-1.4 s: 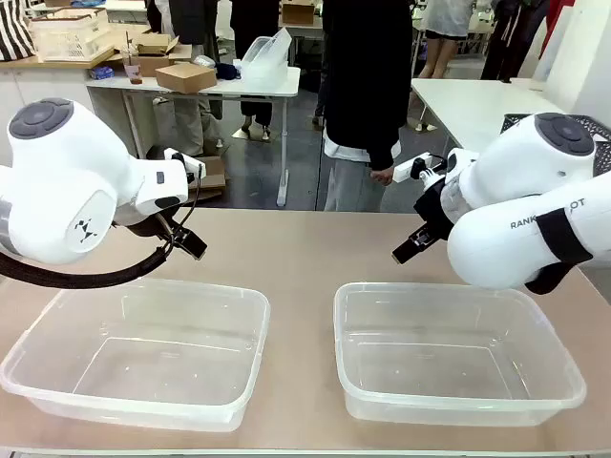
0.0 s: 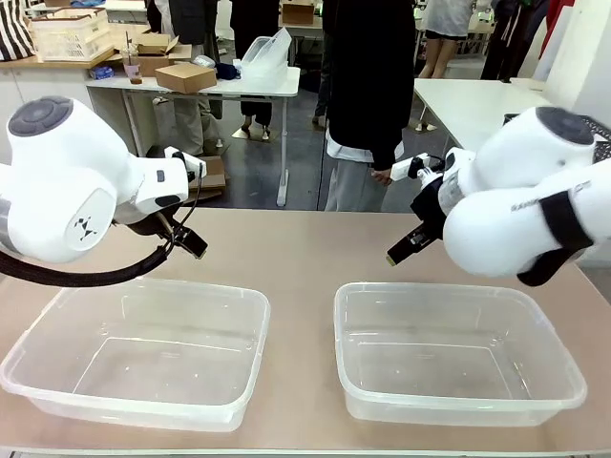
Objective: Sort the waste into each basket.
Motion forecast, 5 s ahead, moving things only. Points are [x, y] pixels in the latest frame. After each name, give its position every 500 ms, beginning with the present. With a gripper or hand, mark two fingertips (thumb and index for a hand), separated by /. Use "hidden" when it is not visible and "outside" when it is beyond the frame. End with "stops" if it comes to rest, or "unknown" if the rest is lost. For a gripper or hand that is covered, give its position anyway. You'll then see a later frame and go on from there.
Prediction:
dark gray perforated basket: [558, 148] [558, 148] [558, 148] [557, 148] [555, 151] [535, 184] [519, 223] [516, 236] stops
crushed red can: hidden hidden hidden hidden hidden [490, 177] [484, 194] [480, 206] [480, 206] hidden hidden
crushed black can: hidden hidden hidden [554, 138] [558, 140] [534, 169] [511, 209] [507, 222] [507, 222] hidden hidden
crushed red can: hidden hidden hidden hidden hidden [496, 191] [490, 209] [486, 221] [486, 221] hidden hidden
hand on the left: [372, 176]/[380, 183] [427, 164]/[432, 173] [481, 152]/[484, 163] [525, 144]/[525, 156] [527, 146]/[522, 159] [484, 152]/[481, 171] [450, 168]/[447, 196] [418, 169]/[416, 195] [456, 141]/[464, 158] outside outside
hand on the right: outside outside outside [466, 99]/[476, 102] [506, 114]/[520, 112] [527, 148]/[547, 147] [530, 183]/[553, 185] [527, 157]/[541, 176] [492, 177]/[523, 195] [503, 201]/[533, 220] [498, 213]/[525, 228]
robot's left gripper: [199, 256]/[166, 235] [175, 213]/[131, 191] [171, 212]/[128, 188] [43, 134]/[55, 162] [23, 83]/[43, 150] [20, 86]/[40, 154] [18, 86]/[38, 154] [20, 85]/[40, 153] [16, 103]/[19, 161] outside outside
robot's right gripper: [422, 241]/[392, 260] [513, 179]/[469, 204] [554, 186]/[504, 214] outside outside outside outside outside outside [436, 217]/[390, 182] [376, 280]/[322, 262]

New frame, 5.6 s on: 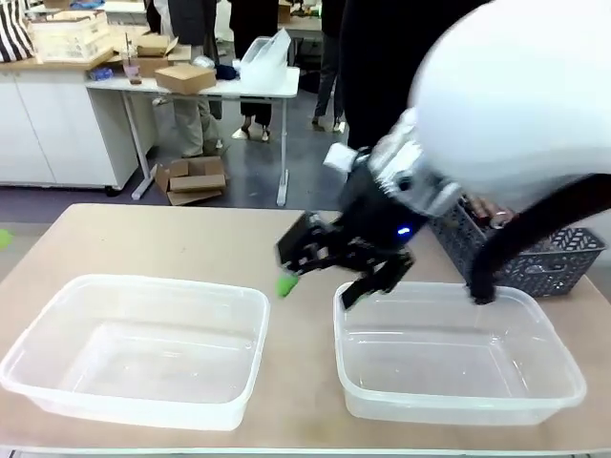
clear plastic bin: [141, 351] [141, 351] [141, 351] [141, 351] [139, 350] [138, 349] [136, 349] [133, 342] [126, 311] [118, 280] [133, 273]
crushed black can: [501, 220] hidden hidden hidden hidden hidden hidden hidden hidden [508, 230] [508, 200]
hand on the left: [492, 205]/[483, 216] outside outside outside outside outside outside outside outside [503, 203]/[491, 222] [510, 221]/[498, 238]
hand on the right: [493, 208]/[511, 218] outside outside outside outside outside outside outside outside [488, 188]/[505, 216] [489, 186]/[506, 200]
robot's left gripper: outside [50, 295]/[3, 291] [61, 294]/[15, 288] [79, 302]/[34, 300] [76, 323]/[33, 321] [62, 326]/[52, 325] [60, 327]/[57, 327] [64, 327]/[62, 327] [63, 325]/[61, 325] [17, 274]/[15, 274] [3, 260]/[1, 260]
robot's right gripper: [347, 305]/[288, 288] [296, 352]/[236, 342] [297, 352]/[237, 344] [303, 369]/[245, 362] [299, 362]/[242, 354] [267, 362]/[260, 361] [267, 360]/[249, 357] [252, 358]/[250, 357] [253, 356]/[251, 356] [265, 293]/[262, 293] [263, 271]/[261, 271]

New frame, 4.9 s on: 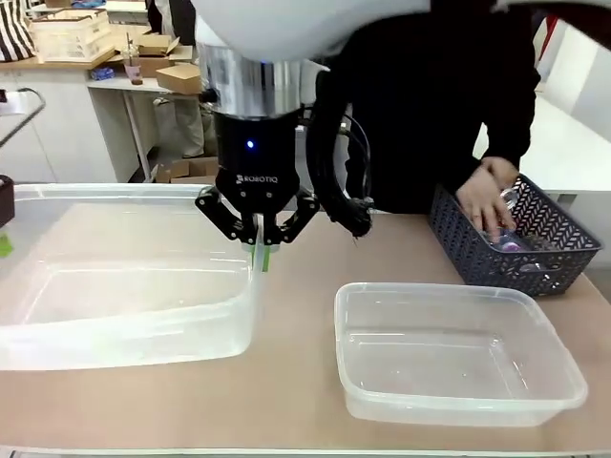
clear plastic bin: [116, 274] [200, 270] [287, 265] [335, 263] [320, 267] [314, 268] stops
crushed red can: hidden hidden hidden hidden hidden hidden hidden hidden [435, 150] [298, 216] [270, 258]
hand on the left: [513, 225]/[497, 240] [497, 206]/[498, 227] outside outside [479, 181]/[479, 205] outside [470, 172]/[472, 196] [468, 166]/[472, 189] [445, 139]/[442, 168] [327, 191]/[310, 225] [416, 119]/[421, 131]
hand on the right: [489, 186]/[505, 198] [487, 188]/[509, 208] outside outside outside [503, 200]/[519, 213] [506, 200]/[525, 213] [506, 200]/[524, 212] outside [505, 229]/[518, 237] outside
robot's left gripper: outside [48, 262]/[46, 262] [217, 246]/[215, 246] [237, 230]/[235, 231] [222, 240]/[220, 241] [220, 246]/[218, 246] stops
robot's right gripper: [263, 265]/[260, 265] [298, 264]/[295, 263] [441, 263]/[439, 263] [443, 269]/[441, 268] [425, 272]/[423, 271] stops

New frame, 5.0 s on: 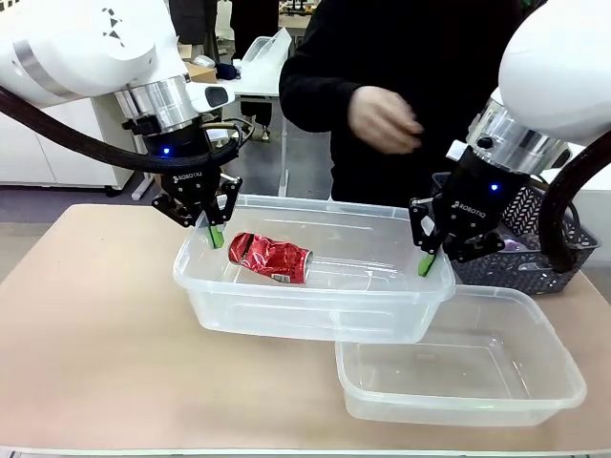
clear plastic bin: [314, 268] [314, 268] [314, 268] [314, 268] [314, 268] [314, 268] [314, 268] [314, 268] [312, 254] [314, 191] [315, 183]
crushed red can: [270, 258] [269, 260] [269, 260] [269, 260] [264, 261] [261, 261] [260, 261] [260, 261] [258, 246] [262, 186] [264, 181]
crushed black can: hidden [437, 110] [352, 244] [357, 260] [362, 261] [368, 262] [371, 262] [371, 262] [369, 252] [362, 192] [360, 182]
crushed red can: hidden hidden hidden [449, 122] [368, 206] [316, 264] [311, 277] [311, 277] [310, 262] [311, 203] [311, 194]
hand on the left: [416, 119]/[421, 131] [432, 101]/[441, 117] [368, 204]/[362, 237] [442, 108]/[455, 139] [384, 160]/[378, 190] [346, 179]/[339, 201] [319, 154]/[336, 176] [274, 140]/[309, 183] [252, 139]/[293, 182] [248, 107]/[286, 164] [254, 124]/[282, 173]
hand on the right: outside [460, 115]/[469, 132] [496, 210]/[503, 223] [471, 108]/[468, 132] outside outside [442, 127]/[441, 151] [423, 131]/[389, 182] [408, 147]/[378, 195] [402, 132]/[381, 173] [398, 133]/[382, 172]
robot's left gripper: [221, 245]/[219, 246] [221, 245]/[219, 246] [221, 245]/[219, 246] [221, 245]/[219, 246] [221, 245]/[219, 246] [221, 245]/[219, 246] [221, 245]/[219, 246] [221, 245]/[219, 246] [220, 241]/[218, 241] [230, 168]/[228, 168] [236, 177]/[235, 178]
robot's right gripper: [424, 274]/[422, 273] [424, 274]/[422, 273] [424, 274]/[422, 273] [424, 274]/[422, 273] [424, 274]/[422, 273] [424, 274]/[422, 273] [424, 274]/[422, 273] [424, 274]/[422, 273] [421, 270]/[419, 269] [408, 187]/[406, 187] [404, 185]/[402, 185]

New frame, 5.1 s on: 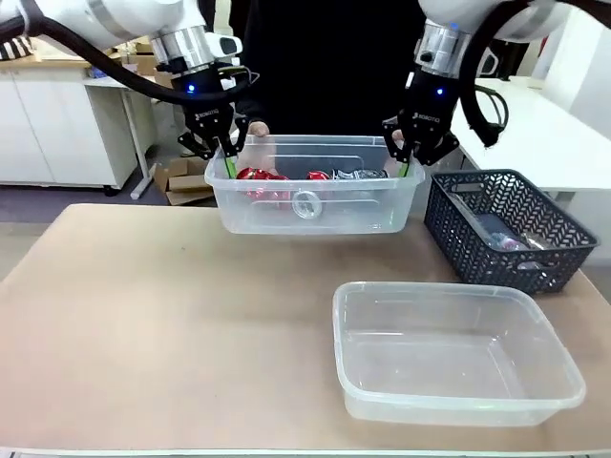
clear plastic bin: [315, 184] [316, 184] [316, 184] [319, 190] [320, 193] [320, 197] [320, 199] [312, 198] [275, 191] [237, 183] [199, 176]
crushed red can: [264, 183] [264, 183] [265, 183] [270, 187] [272, 191] [273, 194] [273, 196] [274, 197] hidden hidden hidden
crushed black can: [360, 183] [360, 183] [361, 183] [362, 188] [363, 191] [363, 193] [363, 195] [363, 196] hidden hidden hidden
crushed red can: [311, 195] [311, 195] [311, 195] [314, 200] [315, 204] [315, 207] [315, 208] [316, 209] hidden hidden hidden
hand on the left: [256, 130]/[282, 176] [257, 129]/[282, 176] [257, 129]/[282, 176] [263, 134]/[284, 179] [264, 137]/[286, 183] [264, 141]/[286, 186] [265, 142]/[287, 187] [260, 142]/[279, 185] [229, 134]/[240, 171] [198, 127]/[200, 156] [167, 119]/[160, 142]
hand on the right: [397, 135]/[382, 173] [398, 135]/[382, 173] [399, 135]/[383, 173] [401, 139]/[385, 177] [405, 144]/[386, 181] [405, 147]/[386, 184] [405, 148]/[386, 185] [402, 148]/[384, 185] [382, 146]/[368, 180] [362, 144]/[352, 175] [341, 142]/[337, 170]
robot's left gripper: [236, 178]/[234, 178] [234, 177]/[232, 177] [241, 173]/[224, 177] [248, 171]/[220, 178] [255, 164]/[210, 175] [255, 165]/[211, 176] [255, 165]/[211, 176] [255, 161]/[210, 172] [196, 216]/[140, 222] [199, 210]/[143, 216] [277, 253]/[223, 255]
robot's right gripper: [403, 185]/[401, 184] [403, 184]/[401, 184] [413, 182]/[395, 177] [426, 181]/[396, 173] [440, 180]/[392, 166] [439, 180]/[391, 166] [440, 180]/[391, 166] [445, 170]/[395, 157] [492, 153]/[433, 140] [492, 153]/[433, 140] [521, 158]/[456, 144]

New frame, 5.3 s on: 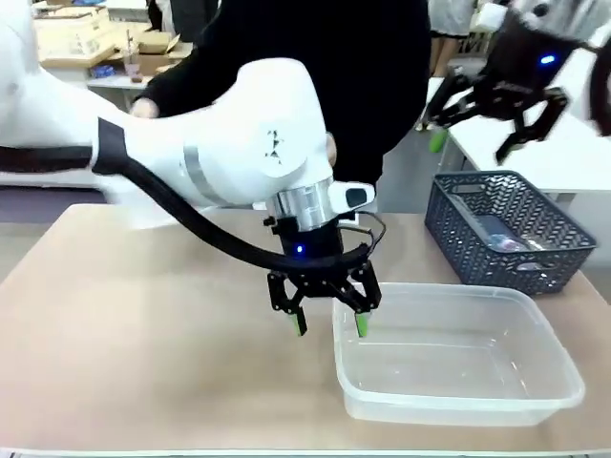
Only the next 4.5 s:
clear plastic bin: [177, 172] [99, 222] [84, 232] stops
hand on the left: [148, 114]/[136, 134] outside outside outside [491, 174]/[494, 200] [508, 200]/[503, 219] [500, 214]/[489, 233] [494, 216]/[484, 233] [487, 219]/[479, 232] [523, 211]/[519, 228]
hand on the right: [329, 140]/[327, 167] [339, 160]/[332, 180] [380, 182]/[384, 201] [430, 204]/[447, 222] [479, 226]/[510, 244] [524, 221]/[554, 231] [505, 208]/[548, 221] [493, 204]/[529, 218] [484, 205]/[517, 221] [492, 198]/[515, 214]
robot's left gripper: [361, 330]/[305, 329] [364, 331]/[307, 331] [375, 333]/[319, 336] [377, 332]/[321, 335] [376, 330]/[321, 333] [358, 351]/[304, 346] [360, 348]/[305, 343] [363, 347]/[308, 343] [364, 342]/[309, 338] [353, 347]/[320, 344]
robot's right gripper: [494, 162]/[434, 149] [528, 190]/[465, 184] [596, 276]/[532, 267] [596, 276]/[532, 267] [596, 276]/[532, 267] [599, 300]/[537, 293] [579, 280]/[524, 278] [575, 307]/[520, 302] [576, 342]/[522, 338] [571, 357]/[527, 353]

